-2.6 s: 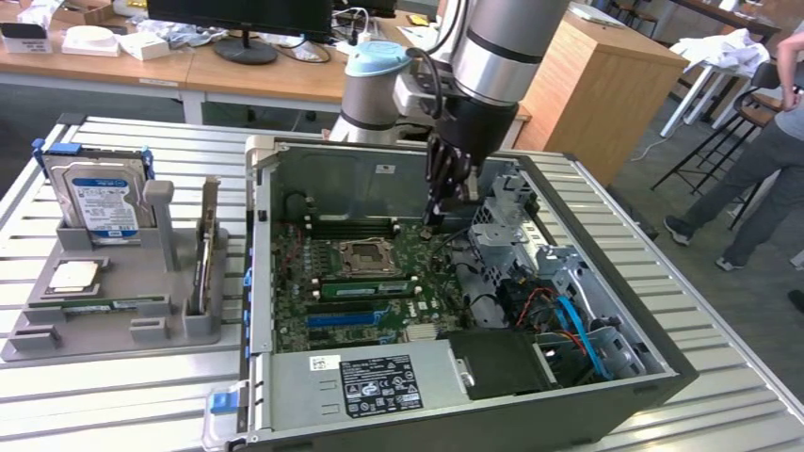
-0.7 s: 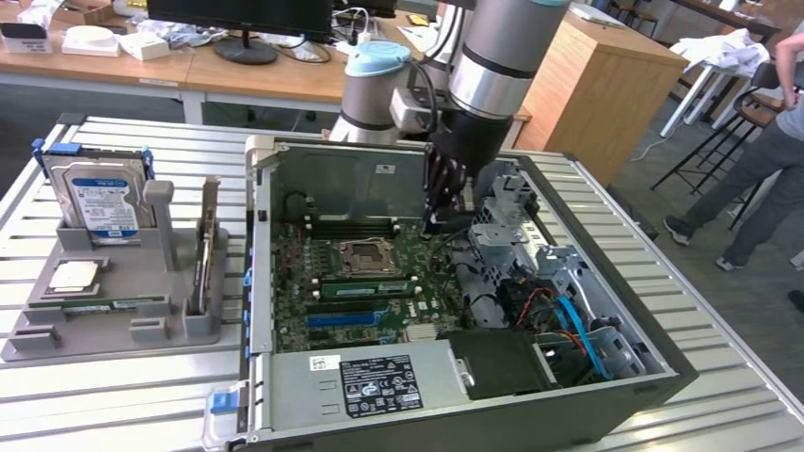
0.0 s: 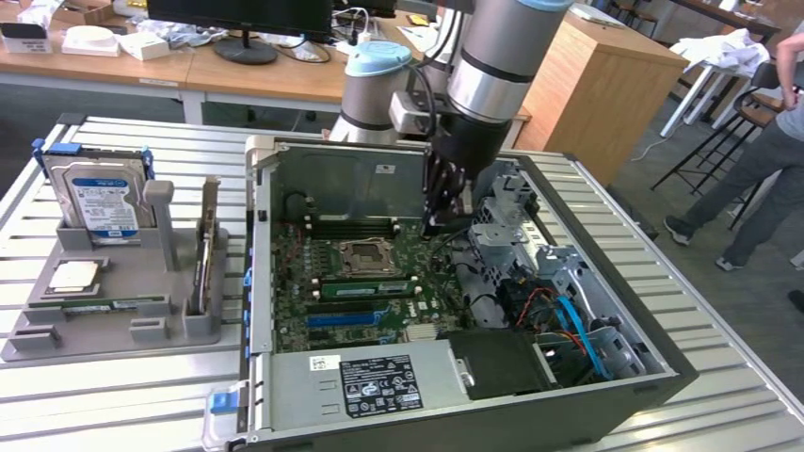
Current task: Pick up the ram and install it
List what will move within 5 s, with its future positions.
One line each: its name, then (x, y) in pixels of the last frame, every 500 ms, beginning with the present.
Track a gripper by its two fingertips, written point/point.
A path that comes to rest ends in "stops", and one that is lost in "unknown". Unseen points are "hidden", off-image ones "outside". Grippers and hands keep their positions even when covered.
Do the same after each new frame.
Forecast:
gripper: (427, 232)/(427, 233) (426, 234)/(426, 234) (425, 236)/(425, 236) (425, 238)/(425, 238) (424, 239)/(424, 240) (424, 241)/(424, 241) (423, 243)/(423, 243) (422, 245)/(422, 245) stops

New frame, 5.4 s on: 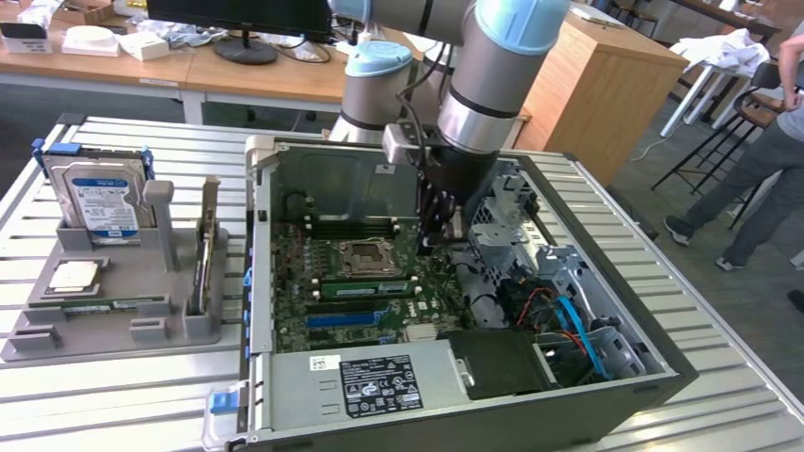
gripper: (420, 252)/(420, 252) (420, 254)/(420, 254) (419, 256)/(419, 256) (418, 259)/(418, 259) (417, 261)/(417, 262) (416, 264)/(416, 264) (415, 266)/(415, 266) (414, 268)/(414, 268) stops

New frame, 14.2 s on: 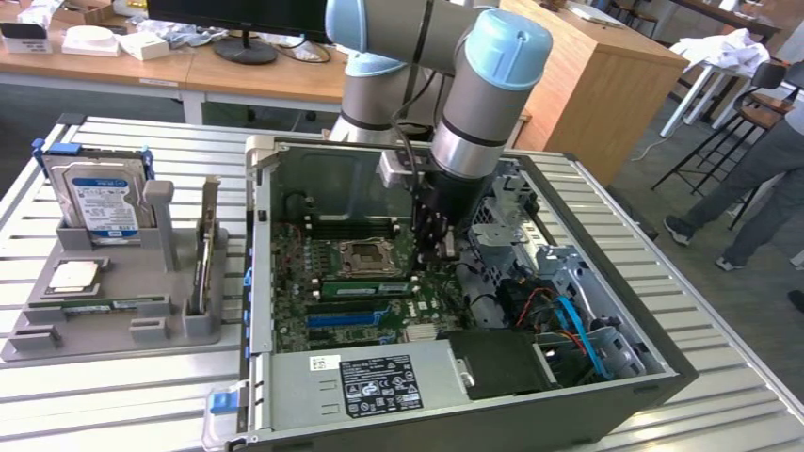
gripper: (415, 267)/(415, 267) (414, 267)/(414, 267) (405, 267)/(405, 268) (397, 267)/(397, 268) (390, 267)/(390, 267) (381, 267)/(381, 267) (372, 267)/(372, 267) (363, 267)/(363, 267) (356, 267)/(356, 268) stops

